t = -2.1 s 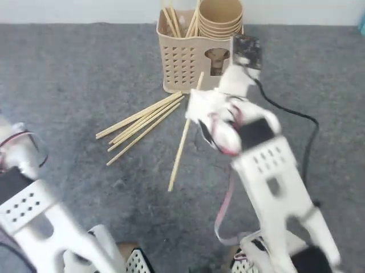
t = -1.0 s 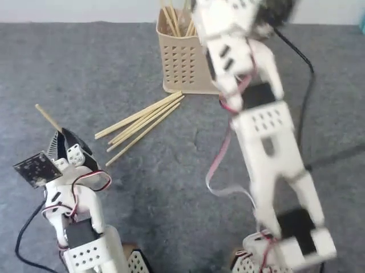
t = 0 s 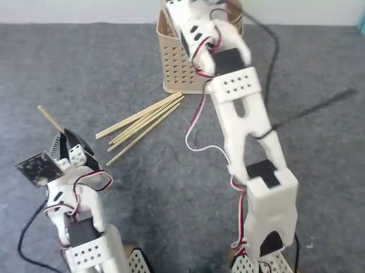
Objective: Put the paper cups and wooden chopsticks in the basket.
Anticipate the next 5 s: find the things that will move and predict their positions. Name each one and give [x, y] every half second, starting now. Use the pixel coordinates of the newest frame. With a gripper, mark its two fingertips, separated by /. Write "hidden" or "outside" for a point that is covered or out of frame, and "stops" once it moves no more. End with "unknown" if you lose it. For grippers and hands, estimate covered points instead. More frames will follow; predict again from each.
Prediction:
wooden chopstick: [72, 142] [72, 140] [72, 106] [74, 51] [128, 3] hidden [174, 14] hidden [171, 31] stops
left gripper: [60, 131]/[65, 129] [60, 129]/[65, 126] [64, 102]/[71, 100] [63, 42]/[70, 38] outside outside [167, 1]/[172, 0] [144, 28]/[173, 26] [117, 83]/[140, 86] [117, 109]/[130, 118] [117, 107]/[128, 118]
right gripper: outside [240, 28]/[251, 20] [294, 100]/[305, 100] [273, 149]/[279, 146] [262, 144]/[267, 142] stops

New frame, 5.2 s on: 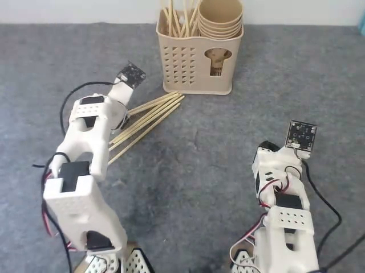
wooden chopstick: [134, 110] [131, 113] [124, 113] [120, 111] [120, 109] [117, 111] [104, 107] [91, 98] hidden [31, 165] [34, 163]
left gripper: [117, 107]/[127, 118] [120, 115]/[127, 123] [108, 114]/[116, 122] [113, 114]/[127, 125] [114, 105]/[128, 114] [116, 103]/[125, 109] [107, 100]/[112, 104] [71, 109]/[75, 111] [26, 147]/[31, 147] [27, 164]/[32, 162] [25, 158]/[30, 155]
right gripper: [261, 144]/[266, 141] [261, 144]/[266, 141] [261, 145]/[266, 142] [260, 146]/[265, 143] [259, 146]/[264, 143] [258, 146]/[263, 143] [255, 150]/[260, 147] [239, 154]/[244, 151] [212, 145]/[217, 142] [187, 124]/[194, 121] [167, 119]/[178, 121]

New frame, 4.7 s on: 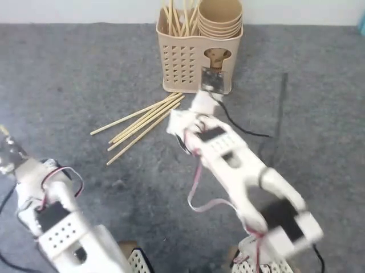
wooden chopstick: [31, 165] [37, 162] [38, 161] [38, 161] [38, 161] [38, 161] [38, 161] [38, 161] [38, 160] [45, 156] [58, 148]
wooden chopstick: [143, 134] [143, 134] [143, 135] [143, 136] [141, 137] [141, 137] [145, 143] [155, 157] [165, 172] [171, 143] [172, 84]
left gripper: [26, 162]/[31, 159] [25, 156]/[29, 152] [25, 155]/[29, 151] [25, 155]/[29, 151] [25, 155]/[29, 151] [25, 155]/[29, 151] [25, 155]/[29, 151] [25, 155]/[29, 150] [25, 155]/[29, 150] [36, 153]/[40, 148] [54, 148]/[59, 145]
right gripper: [173, 122]/[182, 121] [163, 118]/[174, 121] [161, 116]/[172, 122] [158, 118]/[169, 123] [153, 121]/[167, 125] [155, 118]/[166, 124] [160, 120]/[169, 125] [165, 128]/[173, 131] [171, 137]/[177, 138] [172, 105]/[178, 105] [170, 47]/[176, 46]

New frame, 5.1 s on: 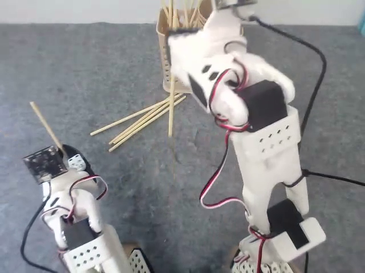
wooden chopstick: [188, 31] [188, 31] [188, 31] [185, 31] [181, 31] stops
wooden chopstick: [60, 147] [61, 147] [61, 147] [62, 145] [63, 142] [64, 127] [76, 88] hidden hidden hidden [180, 30]
wooden chopstick: [173, 73] [183, 7] [188, 14] [186, 21] [185, 28] [184, 31] stops
left gripper: [58, 147]/[63, 144] [58, 147]/[63, 145] [59, 148]/[64, 145] [60, 146]/[65, 143] [61, 143]/[66, 140] [61, 128]/[67, 125] [72, 86]/[78, 82] outside outside [169, 2]/[175, 1] [156, 12]/[173, 10]
right gripper: [170, 35]/[176, 34] outside outside outside [290, 105]/[301, 105] [274, 151]/[282, 151] [263, 162]/[269, 160] [261, 160]/[266, 158] [261, 159]/[266, 157] stops

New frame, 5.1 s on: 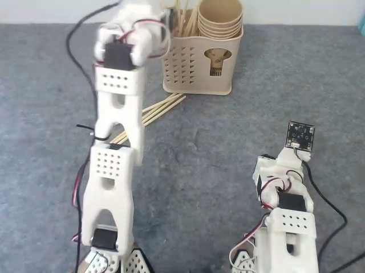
wooden chopstick: [134, 114] [134, 114] [134, 114] [134, 114] [134, 114] [134, 113] [134, 113] [141, 123] [111, 108] [95, 119] [69, 127]
left gripper: [153, 14]/[173, 13] [103, 61]/[120, 62] [96, 92]/[109, 97] [101, 108]/[113, 114] [111, 118]/[122, 126] [121, 110]/[133, 120] [123, 114]/[132, 123] [129, 130]/[133, 134] [97, 122]/[102, 126] [88, 135]/[93, 136] [73, 142]/[78, 140]
right gripper: [261, 157]/[266, 155] [261, 157]/[266, 155] [261, 157]/[266, 154] [261, 156]/[266, 154] [261, 156]/[266, 154] [261, 156]/[266, 154] [261, 156]/[266, 154] [261, 156]/[266, 154] [248, 167]/[253, 165] [228, 156]/[233, 153] [201, 134]/[207, 131]

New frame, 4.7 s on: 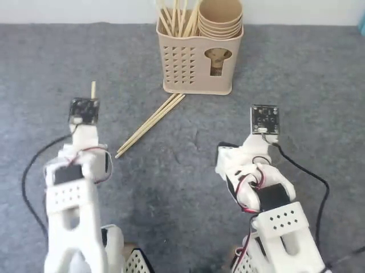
wooden chopstick: [93, 130] [54, 125] [51, 126] [48, 127] [45, 128] [45, 126] [46, 125] [46, 123] [46, 123] [48, 123] [55, 118]
wooden chopstick: [151, 126] [151, 126] [153, 132] [156, 138] [159, 144] [162, 118] [165, 92] [169, 66] [178, 35] [184, 13] [182, 21]
wooden chopstick: [150, 124] [150, 124] [152, 126] [155, 129] stops
left gripper: [90, 146]/[95, 146] [62, 139]/[67, 136] [59, 140]/[64, 137] [57, 141]/[62, 138] [55, 142]/[60, 138] [55, 141]/[60, 137] [56, 139]/[61, 135] [56, 138]/[61, 134] [56, 138]/[61, 134] [57, 137]/[62, 133] [63, 133]/[68, 129]
right gripper: [218, 146]/[224, 143] [189, 126]/[196, 123] [180, 125]/[186, 124] [170, 124]/[177, 125] [160, 123]/[168, 126] [161, 95]/[168, 96] [161, 66]/[168, 66] [162, 43]/[168, 42] outside outside outside

